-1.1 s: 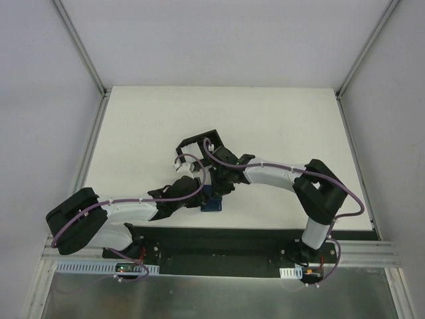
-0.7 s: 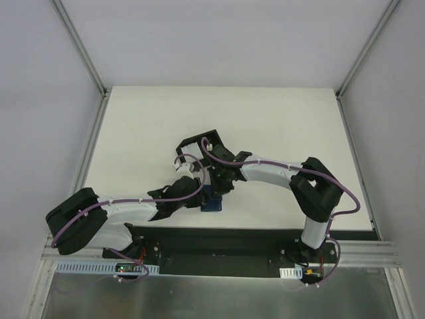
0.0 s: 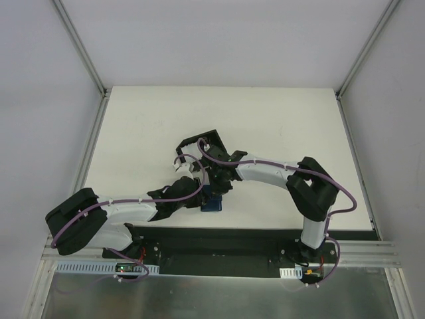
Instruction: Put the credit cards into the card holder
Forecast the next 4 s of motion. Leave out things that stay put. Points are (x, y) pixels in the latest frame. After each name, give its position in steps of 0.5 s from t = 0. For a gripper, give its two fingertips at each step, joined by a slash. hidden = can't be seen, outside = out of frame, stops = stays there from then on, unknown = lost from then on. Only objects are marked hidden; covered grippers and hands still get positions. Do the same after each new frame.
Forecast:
robot's left gripper: (200, 199)/(207, 198) (198, 199)/(205, 198) (176, 197)/(197, 196) (163, 192)/(185, 188) (146, 188)/(167, 180) (131, 178)/(151, 165) (126, 181)/(147, 168) (126, 168)/(149, 159) (126, 163)/(149, 155)
robot's right gripper: (215, 199)/(216, 199) (212, 197)/(215, 196) (211, 190)/(220, 187) (218, 189)/(229, 186) (244, 177)/(262, 178) (291, 169)/(310, 180) (294, 168)/(316, 175) (295, 166)/(317, 170) (295, 163)/(317, 166)

